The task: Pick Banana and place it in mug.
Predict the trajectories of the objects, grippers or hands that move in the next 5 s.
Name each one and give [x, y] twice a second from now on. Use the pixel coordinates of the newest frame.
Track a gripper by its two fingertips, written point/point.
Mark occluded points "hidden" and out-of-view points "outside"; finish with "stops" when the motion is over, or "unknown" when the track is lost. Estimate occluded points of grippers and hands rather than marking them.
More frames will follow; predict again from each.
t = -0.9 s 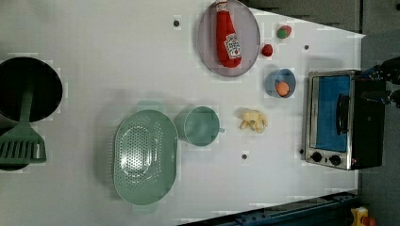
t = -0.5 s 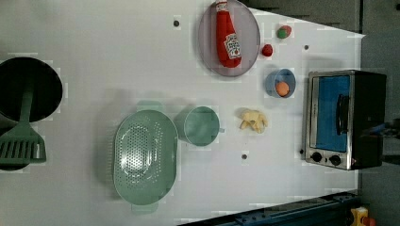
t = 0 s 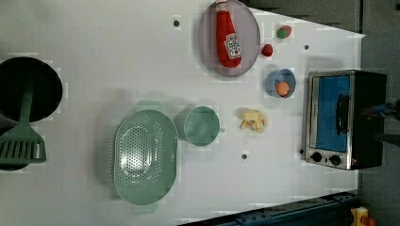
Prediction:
yellow peeled plush banana: [253, 120] [253, 120] [253, 120] [253, 120] [253, 120] [273, 117] [312, 111] [325, 123] [268, 134] [223, 135] [202, 126]
black robot gripper: [361, 113]/[374, 137] [305, 119]/[323, 133] [273, 122]/[290, 130] [260, 124]/[271, 127] [246, 125]/[251, 124] [267, 124]/[272, 122] [303, 120]/[307, 117] [315, 133]/[319, 129] [260, 145]/[265, 141] [218, 147]/[223, 143] [195, 134]/[200, 133]

